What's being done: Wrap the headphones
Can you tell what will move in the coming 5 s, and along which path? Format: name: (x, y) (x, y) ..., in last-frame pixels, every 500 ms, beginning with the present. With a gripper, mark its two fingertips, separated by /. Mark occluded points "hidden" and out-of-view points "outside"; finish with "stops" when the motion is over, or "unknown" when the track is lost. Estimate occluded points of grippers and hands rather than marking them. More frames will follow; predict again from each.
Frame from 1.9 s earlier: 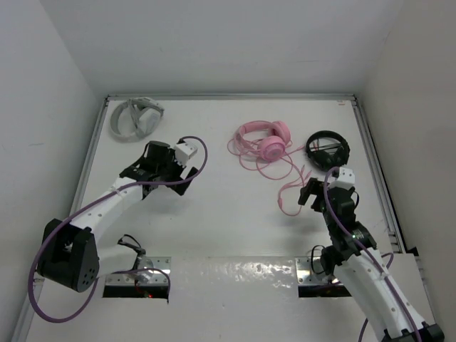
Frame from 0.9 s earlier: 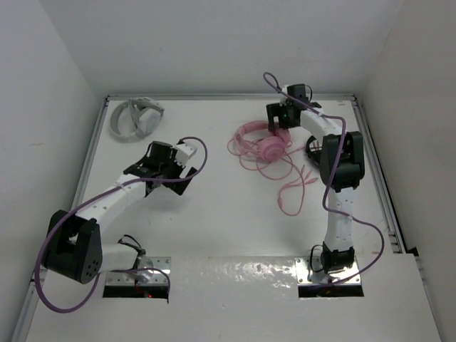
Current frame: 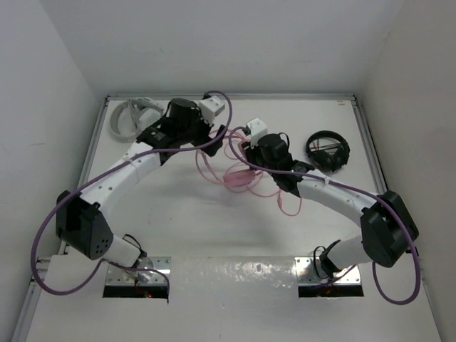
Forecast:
pink headphones with cable: (227, 162) (226, 163) (198, 140) (197, 99) (195, 92) (193, 111) (209, 156) (226, 153) (227, 164) (229, 186) (223, 120)
robot's left gripper: (203, 129)/(222, 144) (208, 139)/(215, 144) (172, 129)/(173, 129) (168, 89)/(168, 89) (172, 90)/(173, 90) (171, 102)/(172, 102) (191, 143)/(192, 143) (198, 133)/(199, 134) (207, 142)/(207, 143) (216, 158)/(216, 159) (194, 82)/(195, 83)
robot's right gripper: (247, 154)/(255, 150) (246, 157)/(254, 153) (236, 138)/(258, 119) (232, 168)/(250, 150) (235, 164)/(243, 158) (179, 178)/(179, 178) (222, 155)/(222, 155) (278, 117)/(278, 117) (271, 111)/(272, 110) (253, 130)/(259, 121) (266, 148)/(284, 136)

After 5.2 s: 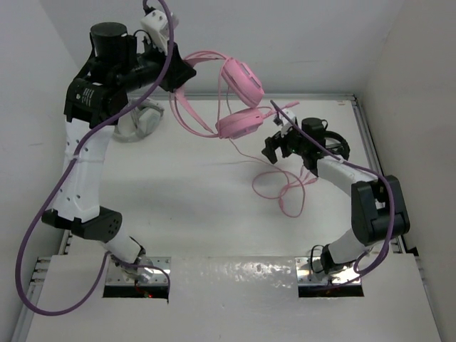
pink headphones with cable: (222, 97) (224, 86) (217, 73) (193, 57) (189, 88) (216, 157) (227, 163) (225, 125) (211, 69) (178, 63) (196, 130)
robot's left gripper: (195, 70)/(196, 70) (195, 62)/(196, 63) (194, 60)/(195, 60) (163, 57)/(164, 57) (138, 65)/(139, 65) (195, 128)/(195, 128) (209, 135)/(209, 136) (224, 95)/(224, 96) (181, 52)/(182, 53) (137, 50)/(138, 50) (176, 121)/(176, 122)
robot's right gripper: (263, 151)/(280, 137) (245, 172)/(258, 154) (248, 158)/(248, 158) (228, 189)/(228, 189) (226, 181)/(226, 181) (258, 122)/(258, 122) (276, 105)/(276, 105) (239, 149)/(245, 143) (239, 168)/(245, 164) (215, 187)/(215, 187) (239, 143)/(239, 143)

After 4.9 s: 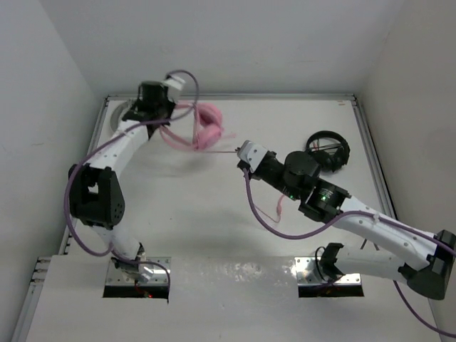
pink headphones with cable: (193, 127) (220, 151) (227, 136) (203, 65) (171, 45) (182, 113) (215, 153) (226, 148) (235, 131) (234, 123) (215, 108)
robot's left gripper: (165, 112)/(166, 113) (201, 127)/(201, 128) (209, 103)/(209, 104) (167, 41)/(168, 41) (131, 39)/(132, 39) (153, 103)/(154, 103) (194, 126)/(194, 127) (210, 107)/(211, 108) (221, 92)/(222, 93) (210, 85)/(212, 86) (193, 65)/(194, 65)
robot's right gripper: (236, 149)/(236, 149) (267, 95)/(267, 95) (234, 137)/(239, 132) (237, 171)/(243, 166) (213, 189)/(213, 189) (226, 152)/(226, 152) (269, 83)/(269, 83) (231, 129)/(231, 127) (217, 152)/(224, 143) (231, 150)/(231, 150) (245, 167)/(245, 167)

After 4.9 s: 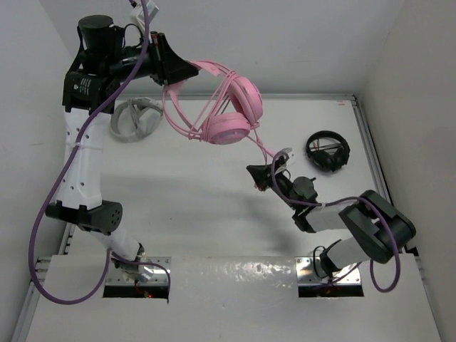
pink headphones with cable: (217, 106) (206, 115) (204, 124) (207, 113) (198, 122) (210, 146) (206, 171) (179, 174) (144, 180) (133, 184) (133, 184)
robot's left gripper: (195, 69)/(196, 70) (179, 68)/(181, 68) (179, 102)/(181, 102) (183, 83)/(185, 84) (173, 100)/(174, 100) (191, 124)/(193, 125) (190, 157)/(191, 158) (167, 159)/(168, 160) (114, 183)/(115, 182) (84, 191)/(108, 184) (59, 180)/(89, 174)
robot's right gripper: (248, 166)/(248, 166) (209, 181)/(209, 181) (194, 184)/(194, 184) (199, 178)/(199, 178) (192, 173)/(192, 173) (210, 127)/(211, 127) (219, 137)/(225, 126) (239, 143)/(248, 132) (234, 149)/(246, 136) (237, 157)/(256, 140) (268, 168)/(293, 160)

